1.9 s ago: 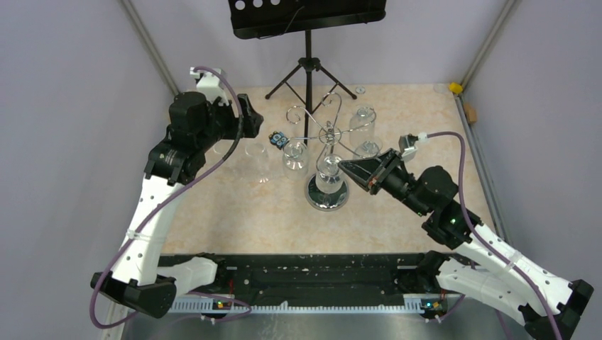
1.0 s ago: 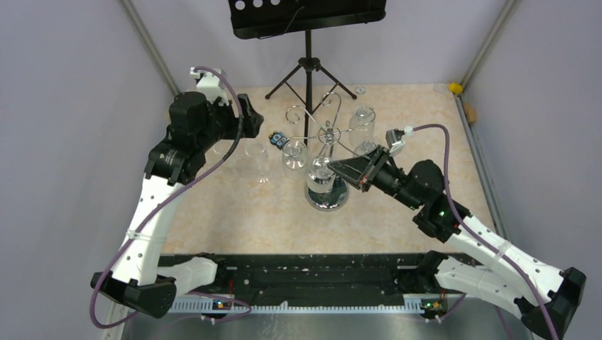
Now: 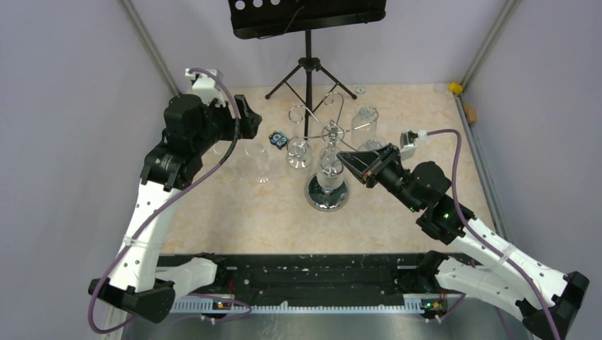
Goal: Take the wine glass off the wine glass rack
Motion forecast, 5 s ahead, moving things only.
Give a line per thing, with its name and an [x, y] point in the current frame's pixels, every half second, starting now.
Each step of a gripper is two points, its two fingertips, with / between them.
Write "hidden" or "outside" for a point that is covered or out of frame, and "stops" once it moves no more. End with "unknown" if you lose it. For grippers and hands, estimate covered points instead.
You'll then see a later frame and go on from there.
clear wine glass: [329, 170] [336, 164] [340, 175] [357, 181] [364, 162] [339, 110] [309, 91] [301, 91] [300, 95] [295, 98] [288, 97]
robot's left gripper: [232, 115]/[260, 116] [231, 116]/[260, 117] [234, 115]/[262, 116] [247, 117]/[271, 117] [260, 107]/[278, 107] [279, 100]/[278, 93] [288, 93]/[271, 79] [279, 88]/[272, 85] [276, 93]/[266, 91] [274, 98]/[266, 97] [272, 100]/[272, 100]
robot's right gripper: [340, 153]/[340, 153] [351, 148]/[351, 148] [353, 159]/[353, 159] [369, 171]/[369, 171] [380, 152]/[380, 152] [366, 99]/[366, 99] [332, 81]/[332, 81] [331, 83]/[331, 83] [336, 88]/[336, 88] [332, 90]/[332, 90] [335, 89]/[322, 94]

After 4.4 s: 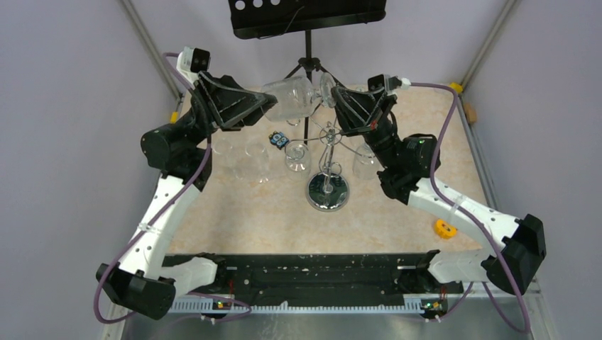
clear wine glass: [295, 98] [292, 100] [271, 84] [232, 89] hidden [193, 158] [200, 164] [204, 167] stops
robot's left gripper: [275, 97]/[265, 95] [272, 99]/[272, 99] [269, 90]/[269, 90] [238, 86]/[238, 86] [188, 119]/[188, 119] [198, 151]/[198, 151] [207, 157]/[207, 157] [208, 159]/[208, 159] [202, 160]/[211, 152] [189, 141]/[207, 125] [238, 120]/[245, 109]
robot's right gripper: [332, 89]/[332, 89] [334, 90]/[329, 91] [337, 89]/[318, 99] [369, 91]/[359, 98] [375, 96]/[371, 102] [403, 100]/[398, 105] [400, 103]/[397, 109] [401, 103]/[398, 109] [396, 106]/[395, 112] [379, 118]/[386, 121] [358, 128]/[369, 129]

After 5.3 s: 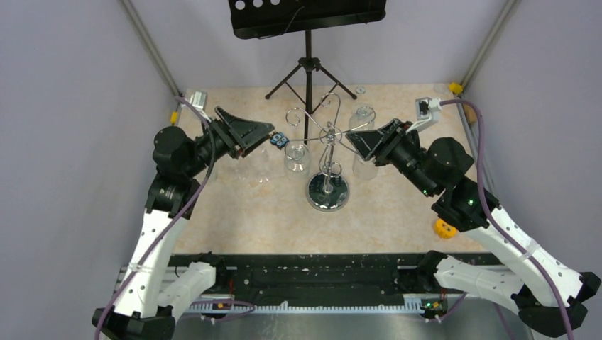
robot's left gripper: [268, 131]/[272, 124] [286, 150]/[287, 144] [289, 156]/[291, 151] [291, 157]/[292, 155] [291, 157]/[292, 156] [290, 159]/[291, 158] [292, 157]/[293, 155] [296, 155]/[297, 153] [293, 149]/[294, 146] [297, 147]/[299, 145] [298, 150]/[298, 150]

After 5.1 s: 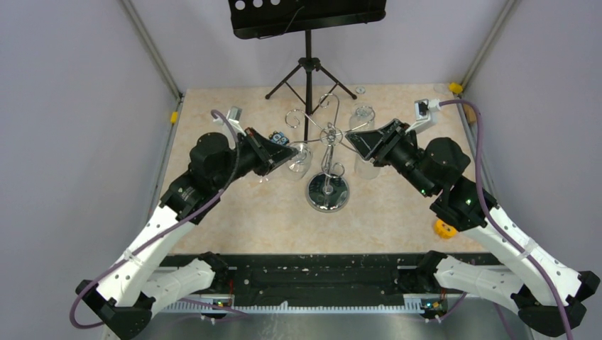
clear wine glass: [298, 161] [288, 157] [293, 152] [305, 155] [298, 160] [291, 164] [280, 164] [269, 151] [285, 116] [303, 104] [322, 112]
robot's left gripper: [296, 150]/[296, 150] [284, 145]/[284, 145] [292, 139]/[292, 139] [306, 145]/[306, 145] [305, 153]/[305, 153] [296, 158]/[296, 158] [273, 154]/[273, 154] [259, 149]/[259, 149] [278, 106]/[278, 106] [279, 94]/[279, 94] [291, 98]/[291, 98]
robot's right gripper: [349, 133]/[354, 134] [349, 133]/[354, 134] [349, 133]/[354, 134] [348, 132]/[356, 134] [345, 135]/[358, 138] [342, 135]/[353, 135] [330, 139]/[339, 137] [320, 140]/[328, 138] [326, 129]/[328, 123] [335, 120]/[330, 114] [340, 130]/[331, 120]

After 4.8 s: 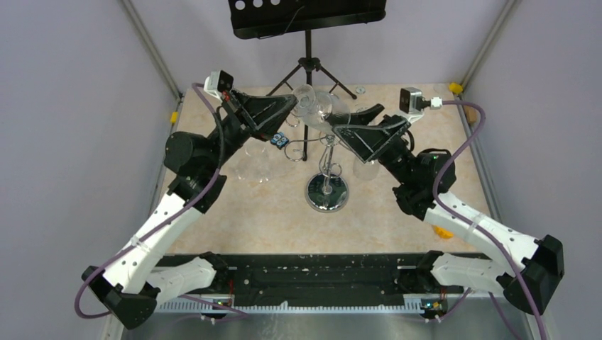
clear wine glass: [320, 108] [325, 119] [325, 117] [397, 82] hidden [413, 141] [398, 160] [384, 162] stops
robot's left gripper: [294, 96]/[294, 96] [290, 101]/[290, 101] [287, 109]/[278, 101] [257, 108]/[274, 107] [253, 116]/[276, 115] [244, 119]/[267, 120] [249, 124]/[272, 125] [251, 126]/[274, 127] [251, 128]/[274, 129] [251, 125]/[274, 127] [254, 124]/[277, 126]
robot's right gripper: [336, 126]/[326, 116] [340, 133]/[340, 133] [334, 129]/[334, 128] [405, 91]/[405, 91] [425, 103]/[425, 103] [401, 140]/[401, 140] [387, 162]/[387, 162] [380, 162]/[386, 163] [379, 149]/[387, 151] [398, 118]/[411, 124] [381, 125]/[388, 131]

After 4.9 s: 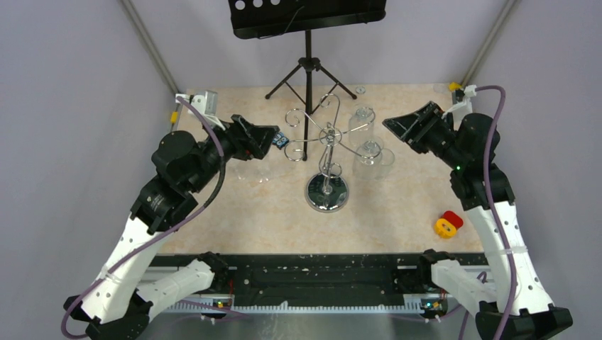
clear wine glass: [367, 160] [367, 160] [367, 160] [368, 160] [368, 160] [370, 159] [373, 158] [372, 160] [365, 159] [360, 149] [370, 142]
robot's left gripper: [255, 123]/[278, 126] [255, 125]/[277, 128] [249, 125]/[272, 127] [245, 123]/[268, 125] [242, 122]/[266, 124] [237, 122]/[262, 124] [237, 122]/[262, 124] [239, 123]/[264, 124] [240, 123]/[264, 125] [241, 124]/[265, 125] [260, 128]/[283, 133]
robot's right gripper: [385, 121]/[394, 128] [378, 130]/[383, 136] [375, 134]/[377, 137] [374, 136]/[375, 137] [370, 138]/[371, 140] [372, 138]/[372, 138] [376, 138]/[376, 138] [375, 145]/[375, 145] [369, 145]/[369, 145] [363, 137]/[363, 137] [375, 129]/[375, 129]

